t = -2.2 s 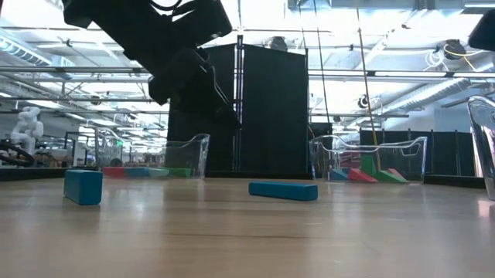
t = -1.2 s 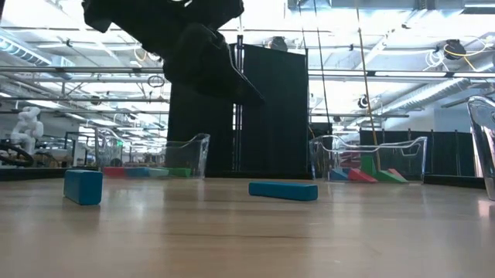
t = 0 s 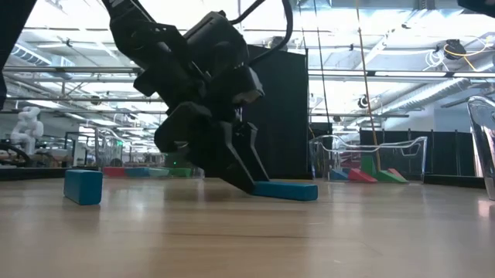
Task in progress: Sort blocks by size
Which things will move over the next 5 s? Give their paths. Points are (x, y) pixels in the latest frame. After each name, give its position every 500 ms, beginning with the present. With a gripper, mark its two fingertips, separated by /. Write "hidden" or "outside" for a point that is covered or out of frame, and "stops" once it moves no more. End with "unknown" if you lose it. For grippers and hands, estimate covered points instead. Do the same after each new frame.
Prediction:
long teal block: (283, 191) (286, 185) (289, 180) (293, 154) (296, 103) (295, 85) (294, 65) (295, 56) (295, 54) (323, 59) (390, 64)
robot's left gripper: (265, 184)/(251, 190) (271, 184)/(256, 190) (271, 193)/(264, 195) (285, 146)/(285, 149) (286, 101)/(286, 104) (281, 86)/(282, 91) (279, 59)/(281, 65) (281, 53)/(284, 58) (281, 53)/(283, 60) (281, 63)/(284, 68) (281, 80)/(283, 85)
robot's right gripper: outside outside outside outside/(412, 16) (374, 56)/(375, 65) (340, 60)/(344, 70) (312, 49)/(316, 62) (301, 41)/(304, 55) (303, 49)/(304, 55) (329, 53)/(329, 58) (399, 56)/(397, 61)

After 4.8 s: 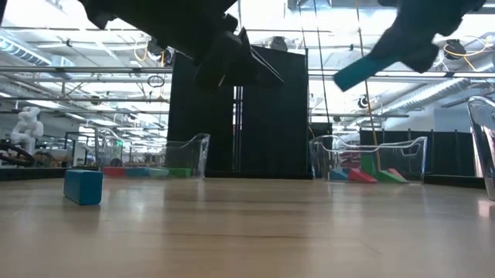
long teal block: (364, 69) (407, 60) hidden hidden hidden hidden hidden hidden hidden hidden hidden
long teal block: (83, 187) (83, 187) (83, 187) (83, 187) (83, 187) (83, 187) (83, 187) (83, 187) (85, 187) (99, 186) (160, 164)
robot's left gripper: (278, 77)/(281, 82) (282, 80)/(284, 87) (280, 83)/(283, 91) (277, 95)/(281, 100) (241, 132)/(240, 138) (200, 145)/(193, 153) (166, 144)/(149, 150) (106, 151)/(69, 153) (95, 175)/(57, 182) (103, 180)/(84, 184) (154, 160)/(150, 163)
robot's right gripper: (369, 59)/(368, 64) (464, 33)/(459, 41) outside outside outside outside outside outside outside outside (482, 17)/(461, 45)

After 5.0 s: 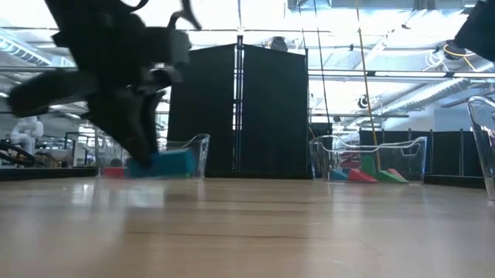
long teal block: (160, 164) (248, 121) (288, 93) (303, 76) (308, 67) (315, 67) (354, 68) (429, 61) (490, 54) hidden hidden
robot's left gripper: (154, 160)/(150, 163) (242, 125)/(241, 125) (289, 89)/(290, 87) (294, 82)/(295, 80) (301, 71)/(302, 69) (301, 71)/(302, 68) (292, 76)/(292, 74) (266, 36)/(263, 27) (231, 75)/(231, 69) (208, 60)/(208, 53) (185, 58)/(186, 55)
robot's right gripper: (482, 17)/(461, 45) (429, 8)/(412, 33) (379, 38)/(371, 54) (332, 43)/(330, 57) (320, 51)/(319, 62) (322, 54)/(321, 56) (358, 52)/(357, 54) (430, 47)/(427, 51) outside outside outside

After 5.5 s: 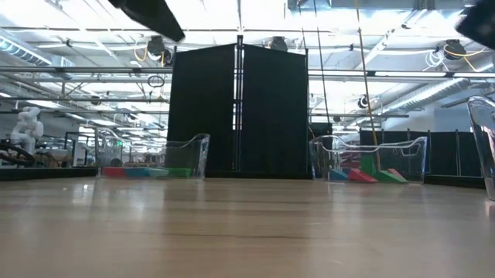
robot's left gripper: (181, 41)/(185, 39) outside (162, 10)/(160, 1) (158, 44)/(157, 38) (152, 55)/(152, 54) (145, 63)/(145, 63) (145, 77)/(145, 77) (146, 92)/(146, 92) (146, 93)/(146, 93) (145, 88)/(145, 88) (141, 84)/(141, 84)
robot's right gripper: outside outside outside (390, 6)/(390, 6) (379, 35)/(378, 35) (369, 50)/(369, 50) (372, 60)/(372, 60) (373, 77)/(373, 77) (376, 72)/(376, 72) (378, 76)/(378, 76) (383, 70)/(383, 70)

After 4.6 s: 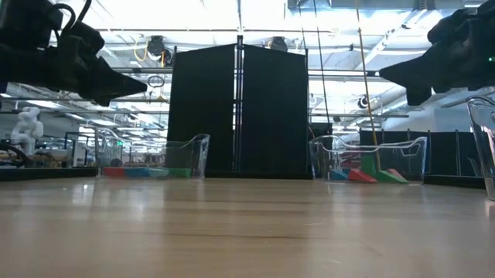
robot's left gripper: (146, 88)/(146, 88) (139, 82)/(139, 82) (133, 74)/(133, 74) stops
robot's right gripper: (379, 74)/(379, 74) (384, 69)/(384, 69) (387, 69)/(387, 69) (387, 73)/(387, 73) (385, 82)/(385, 82) stops

